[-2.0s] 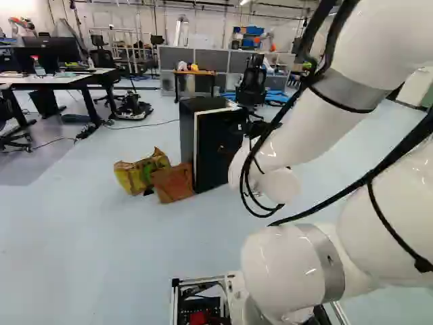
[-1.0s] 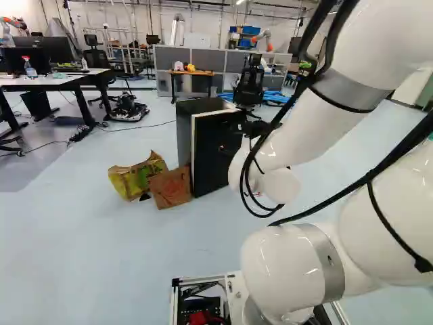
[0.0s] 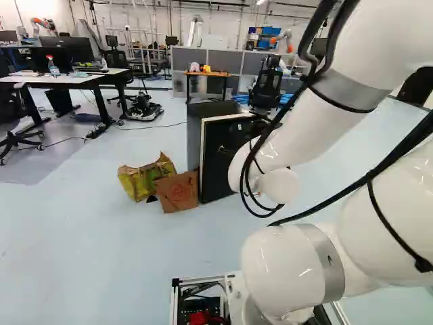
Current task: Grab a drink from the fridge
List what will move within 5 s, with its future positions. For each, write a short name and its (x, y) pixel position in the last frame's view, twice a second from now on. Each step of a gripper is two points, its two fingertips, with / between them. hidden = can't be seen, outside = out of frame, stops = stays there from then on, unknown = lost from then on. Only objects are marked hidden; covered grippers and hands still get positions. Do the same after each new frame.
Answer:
black mini fridge door: (226, 157) (227, 160) (230, 162) (234, 166) (238, 169) (243, 173) (245, 175) stops

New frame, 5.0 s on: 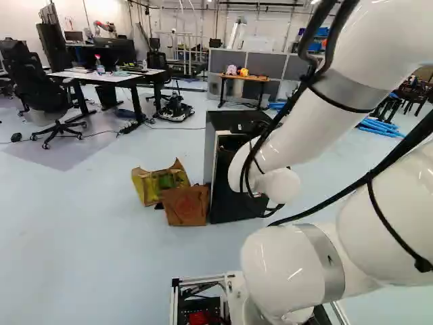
robot's right gripper: (222, 147)/(251, 147) (221, 147)/(251, 147) (219, 144)/(248, 145) (219, 141)/(247, 144) (220, 139)/(248, 144) (215, 137)/(242, 143) (208, 137)/(235, 142) (206, 140)/(232, 144) (210, 140)/(235, 145) (213, 142)/(238, 147) (214, 143)/(238, 148)

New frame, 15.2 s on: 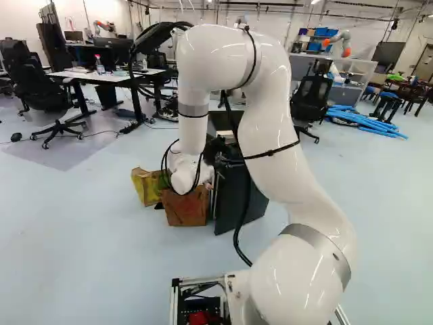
black mini fridge door: (248, 183) (250, 186) (253, 189) (255, 191) (259, 195) (265, 198) (271, 200) (278, 202) (285, 203) (292, 204) (298, 203)
robot's right gripper: (228, 144)/(250, 157) (232, 148)/(255, 161) (238, 153)/(261, 167) (244, 158)/(268, 172) (253, 161)/(277, 177) (263, 163)/(285, 182) (273, 166)/(293, 188) (283, 169)/(299, 194) (293, 174)/(303, 201) (300, 172)/(306, 199) (306, 169)/(308, 195)

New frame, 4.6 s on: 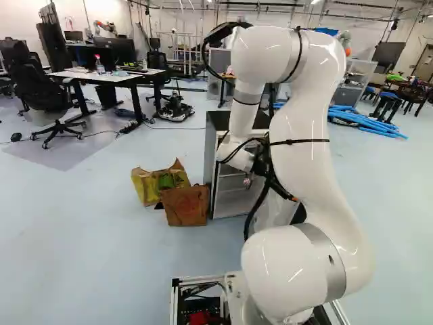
black mini fridge door: (294, 204) (299, 203) (305, 201) (310, 200) (314, 198) (317, 196) stops
robot's right gripper: (302, 172)/(307, 198) (307, 169)/(308, 194) (312, 167)/(310, 191) (317, 167)/(310, 190) (321, 166)/(312, 188) (326, 164)/(314, 186) (326, 166)/(318, 189) (321, 162)/(324, 186) (307, 158)/(319, 181) (291, 157)/(311, 178) (279, 158)/(302, 175)

